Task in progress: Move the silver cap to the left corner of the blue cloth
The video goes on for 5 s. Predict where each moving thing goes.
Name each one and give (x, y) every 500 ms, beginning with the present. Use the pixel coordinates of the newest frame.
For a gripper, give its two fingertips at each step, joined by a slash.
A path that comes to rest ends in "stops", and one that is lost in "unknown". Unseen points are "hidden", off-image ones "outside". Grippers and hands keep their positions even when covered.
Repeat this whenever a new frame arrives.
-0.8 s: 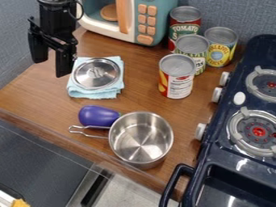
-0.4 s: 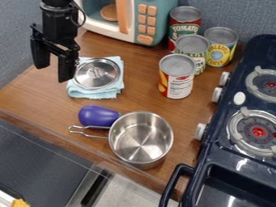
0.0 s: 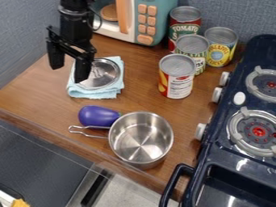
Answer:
silver pot lid: (96, 73) (96, 73) (96, 73) (96, 74) (96, 74) (95, 73) (83, 58) (74, 53) (73, 56) (73, 56) (75, 61)
black robot gripper: (57, 67)/(80, 81) (69, 67)/(92, 79) (81, 67)/(105, 76) (87, 69)/(106, 76) (90, 70)/(100, 76) (88, 68)/(97, 71) (77, 54)/(86, 54) (70, 50)/(79, 49) (70, 55)/(78, 54) (71, 57)/(77, 57) (74, 63)/(79, 62)

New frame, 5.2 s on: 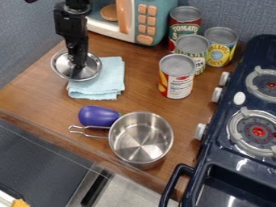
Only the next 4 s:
silver pot lid: (76, 65) (76, 74) stops
black robot gripper: (76, 67)/(81, 65) (76, 73)/(80, 71) (74, 73)/(79, 69) (72, 77)/(82, 65) (55, 45)/(69, 28) (36, 32)/(64, 26) (49, 37)/(79, 39) (61, 43)/(86, 50) (64, 37)/(87, 47)

